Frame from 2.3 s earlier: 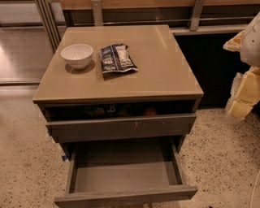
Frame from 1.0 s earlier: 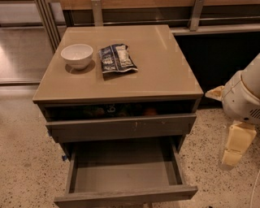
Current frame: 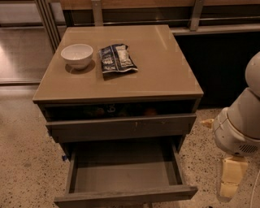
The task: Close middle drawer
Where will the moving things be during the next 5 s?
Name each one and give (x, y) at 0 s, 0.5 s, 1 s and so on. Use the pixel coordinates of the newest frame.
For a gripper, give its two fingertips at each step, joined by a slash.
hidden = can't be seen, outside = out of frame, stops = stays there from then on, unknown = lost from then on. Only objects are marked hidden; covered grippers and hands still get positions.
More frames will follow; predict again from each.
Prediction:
robot gripper: (201, 123)/(223, 199) (200, 138)/(211, 182) (200, 150)/(205, 169) (202, 157)/(203, 161) (199, 163)/(200, 167) (195, 176)/(197, 180) (193, 186)/(195, 190) (191, 195)/(193, 199) outside outside outside

